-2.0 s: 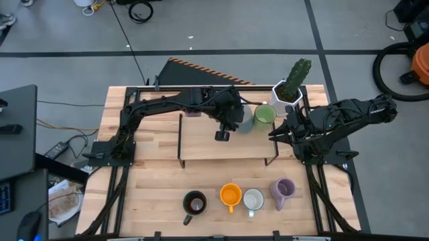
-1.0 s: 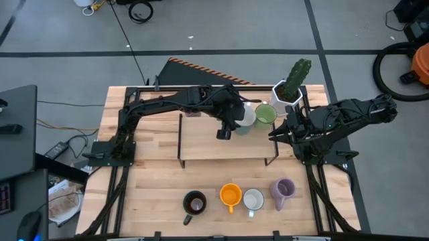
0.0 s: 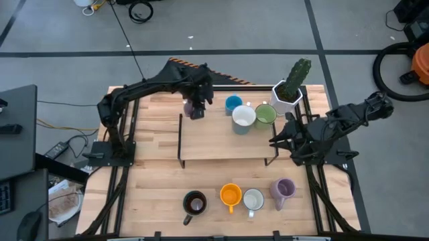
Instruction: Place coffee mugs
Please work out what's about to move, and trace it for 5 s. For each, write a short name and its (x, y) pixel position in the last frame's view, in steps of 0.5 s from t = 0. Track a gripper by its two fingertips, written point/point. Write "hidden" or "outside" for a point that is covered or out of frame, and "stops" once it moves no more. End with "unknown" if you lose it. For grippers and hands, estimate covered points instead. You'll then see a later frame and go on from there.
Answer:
robot's left gripper: (204, 103)/(205, 109) (194, 104)/(195, 110) (192, 106)/(193, 112) (195, 104)/(196, 110) (197, 107)/(199, 113) (197, 107)/(200, 114) (202, 104)/(204, 112) (196, 108)/(198, 116) (195, 108)/(197, 116) stops
robot's right gripper: (270, 145)/(269, 142) (268, 156)/(268, 152) (267, 161)/(267, 158) (263, 165)/(262, 162) (261, 159)/(262, 156) (267, 145)/(268, 142) (270, 138)/(271, 135) (269, 143)/(269, 140) stops

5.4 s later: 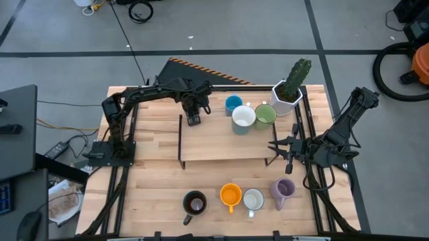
purple mug: (192, 108) (192, 106) (192, 104) (195, 100) (205, 100) (215, 123) (214, 123) (215, 123) (218, 121) stops
robot's left gripper: (194, 112)/(194, 113) (194, 114)/(194, 114) (193, 109)/(193, 109) (195, 104)/(195, 105) (204, 105)/(204, 106) (208, 125)/(207, 126) (206, 127)/(206, 128) (208, 128)/(208, 128) (211, 126)/(210, 127) (213, 126)/(212, 127) (218, 123)/(214, 128)

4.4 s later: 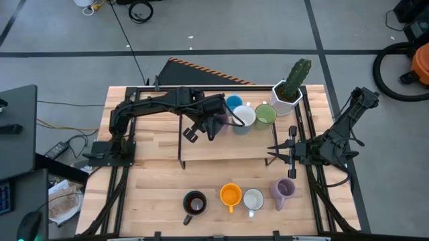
robot's left gripper: (212, 126)/(211, 127) (217, 123)/(214, 128) (220, 119)/(217, 125) (217, 123)/(215, 130) (201, 128)/(200, 135) (198, 114)/(198, 121) (197, 118)/(197, 125) (193, 141)/(192, 148) (192, 132)/(192, 139) stops
robot's right gripper: (267, 152)/(268, 148) (267, 152)/(268, 148) (267, 153)/(267, 149) (267, 153)/(267, 150) (267, 153)/(267, 150) (267, 157)/(267, 153) (268, 165)/(267, 161) (261, 168)/(260, 164) (256, 166)/(255, 162) (257, 178)/(257, 174) (269, 190)/(270, 187)

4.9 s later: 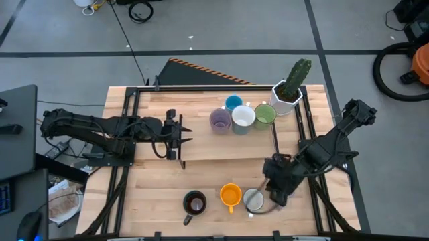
lavender mug with large handle: (283, 191) (283, 191) (283, 191) (283, 191) (283, 191) (283, 191) hidden hidden (257, 150) (259, 149) (264, 147)
robot's right gripper: (267, 190)/(267, 187) (274, 197)/(276, 195) (282, 197)/(287, 191) (280, 198)/(285, 192) (281, 197)/(282, 195) (283, 200)/(284, 199) (274, 192)/(274, 192) (263, 173)/(263, 172) (260, 158)/(260, 157) (266, 154)/(266, 154) (268, 153)/(268, 153)

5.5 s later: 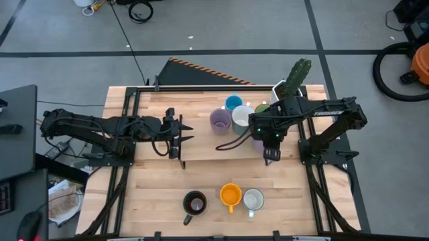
robot's left gripper: (194, 129)/(195, 136) (194, 130)/(195, 137) (195, 123)/(196, 129) (204, 103)/(205, 109) (211, 91)/(213, 95) (218, 87)/(221, 91) (221, 87)/(224, 91) (220, 89)/(223, 92) (223, 91)/(225, 94) (223, 93)/(226, 96) (225, 97)/(229, 101)
robot's right gripper: (267, 149)/(268, 146) (266, 150)/(267, 146) (266, 139)/(267, 132) (277, 129)/(280, 120) (277, 139)/(280, 130) (278, 144)/(280, 135) (275, 151)/(277, 141) (271, 154)/(273, 145) (273, 156)/(274, 146) (282, 159)/(282, 150) (284, 162)/(284, 153)

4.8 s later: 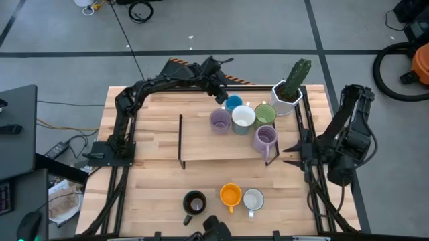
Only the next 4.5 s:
robot's left gripper: (224, 95)/(228, 98) (225, 100)/(229, 104) (225, 102)/(229, 106) (225, 103)/(229, 108) (225, 103)/(229, 108) (222, 100)/(227, 104) (219, 91)/(223, 96) (217, 85)/(221, 91) (217, 80)/(222, 83) (226, 81)/(230, 83)
robot's right gripper: (283, 161)/(283, 152) (285, 162)/(284, 153) (287, 158)/(286, 150) (291, 152)/(290, 144) (294, 151)/(292, 144) (294, 151)/(292, 144) (293, 150)/(292, 142) (295, 134)/(294, 126) (291, 125)/(291, 117) (289, 126)/(289, 118)

